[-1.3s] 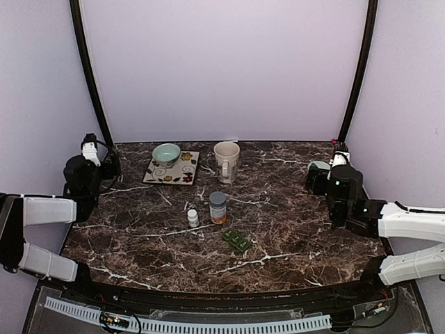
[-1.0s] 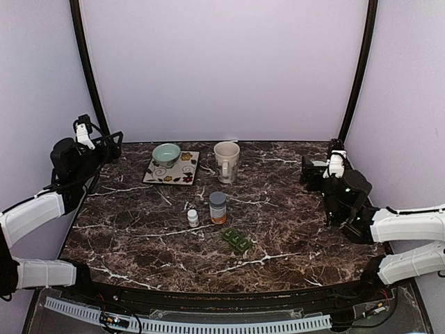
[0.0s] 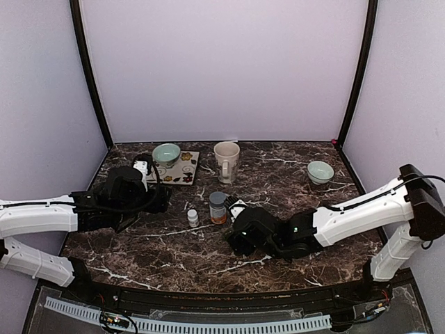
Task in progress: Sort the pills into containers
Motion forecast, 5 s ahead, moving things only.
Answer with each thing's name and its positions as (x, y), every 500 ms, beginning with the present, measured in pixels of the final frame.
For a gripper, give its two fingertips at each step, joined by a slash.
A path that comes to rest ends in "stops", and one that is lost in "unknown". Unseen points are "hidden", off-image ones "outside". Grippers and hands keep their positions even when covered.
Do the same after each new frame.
green pill organizer: hidden hidden hidden (236, 241) (234, 238) (224, 230) (211, 225) stops
robot's left gripper: (149, 187)/(171, 190) (155, 190)/(176, 193) (158, 193)/(179, 197) (159, 193)/(180, 197) (160, 193)/(180, 196) (175, 198)/(194, 204) (194, 204)/(206, 209) (199, 215)/(206, 217) (202, 214)/(205, 214) stops
robot's right gripper: (228, 235)/(250, 218) (230, 245)/(251, 228) (231, 248)/(248, 231) (233, 251)/(246, 238) (237, 250)/(245, 242) (222, 242)/(230, 231) (214, 242)/(222, 229) (210, 237)/(218, 224) (210, 237)/(218, 224) (210, 235)/(220, 220) (210, 235)/(220, 218)

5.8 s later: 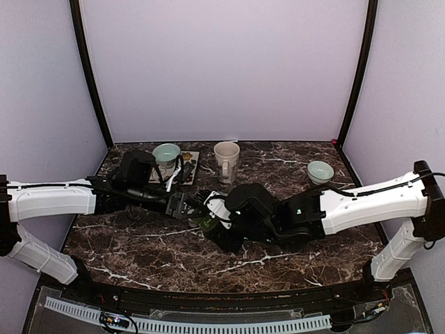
robot's right gripper: (205, 235)/(219, 216) (206, 237)/(220, 218) (209, 234)/(218, 221) (210, 234)/(220, 221) (212, 232)/(221, 220) (215, 229)/(226, 215) (213, 237)/(226, 220) (206, 238)/(219, 220) (208, 236)/(219, 221) (209, 235)/(218, 223) (212, 235)/(220, 223)

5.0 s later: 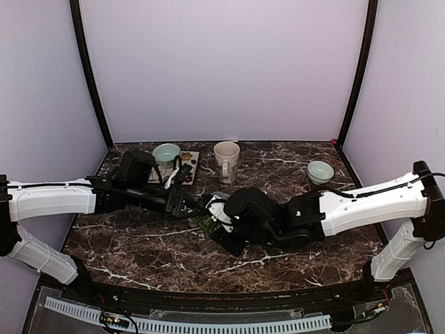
robot's right gripper: (212, 235)/(220, 223) (212, 234)/(220, 224) (212, 234)/(220, 224) (207, 234)/(222, 215) (199, 235)/(214, 214) (198, 232)/(212, 214) (197, 232)/(210, 215) (198, 231)/(208, 217) (199, 228)/(209, 216) (201, 224)/(211, 213) (203, 223)/(210, 214)

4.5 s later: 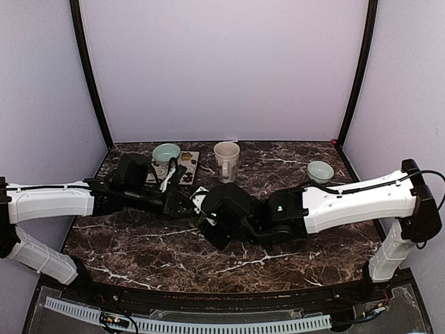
green pill organizer: (202, 223) (204, 226) (205, 228) (204, 228) (204, 229) (204, 230) (205, 229) (207, 228) (220, 215) (238, 198) (247, 203)
robot's left gripper: (196, 214)/(200, 213) (196, 214)/(199, 213) (197, 217)/(200, 216) (196, 218)/(199, 217) (196, 218)/(199, 217) (196, 218)/(199, 217) (196, 219)/(199, 218) (195, 218)/(200, 216) (189, 211)/(197, 209) (181, 195)/(190, 196) (182, 190)/(191, 192)
robot's right gripper: (201, 224)/(211, 213) (203, 223)/(210, 214) (210, 216)/(215, 211) (207, 221)/(210, 218) (208, 221)/(209, 220) (206, 222)/(209, 219) (208, 219)/(209, 219) (210, 216)/(211, 216) (215, 213)/(216, 212) (243, 193)/(244, 193) (256, 193)/(256, 193)

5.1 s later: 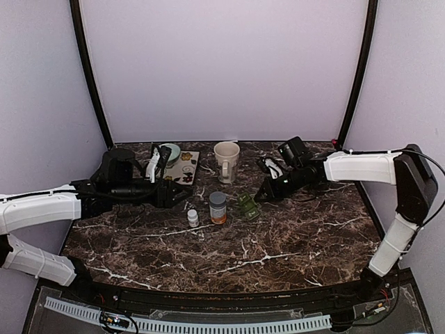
robot's left gripper: (182, 189)/(192, 192) (184, 189)/(193, 193) (184, 189)/(193, 192) (184, 189)/(193, 192) (182, 186)/(192, 189) (166, 170)/(178, 171) (162, 182)/(180, 177) (153, 189)/(170, 183) (154, 193)/(171, 188) stops
robot's right gripper: (256, 199)/(256, 199) (254, 198)/(254, 198) (256, 201)/(257, 201) (255, 201)/(262, 201) (261, 183)/(272, 181) (270, 146)/(296, 140) (263, 143)/(280, 140) (218, 177)/(239, 168) (207, 193)/(230, 182) (208, 200)/(230, 189) (209, 205)/(228, 195)

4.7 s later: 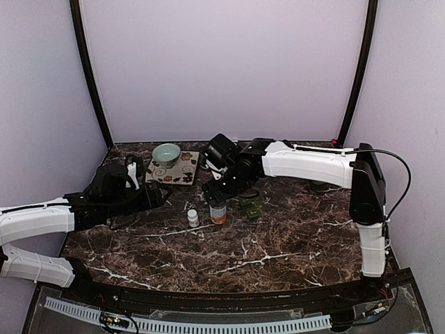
orange pill bottle with grey cap: (218, 208) (219, 208) (220, 209) (220, 206) (215, 190) (205, 178) (198, 174) (195, 177) (191, 179) (189, 180) (191, 187)
robot's left gripper: (154, 195)/(171, 190) (154, 197)/(170, 192) (154, 198)/(171, 193) (168, 192)/(179, 185) (184, 187)/(185, 180) (186, 186)/(182, 180) (186, 185)/(179, 180) (188, 187)/(181, 182) (188, 185)/(181, 181) (188, 185)/(180, 182) (190, 194)/(179, 189)
robot's right gripper: (208, 201)/(228, 191) (208, 204)/(225, 195) (209, 203)/(221, 197) (215, 195)/(228, 189) (220, 176)/(231, 174) (215, 166)/(223, 166) (210, 161)/(218, 163) (206, 165)/(213, 167) (203, 167)/(209, 170) (203, 169)/(208, 169) (207, 186)/(210, 176)

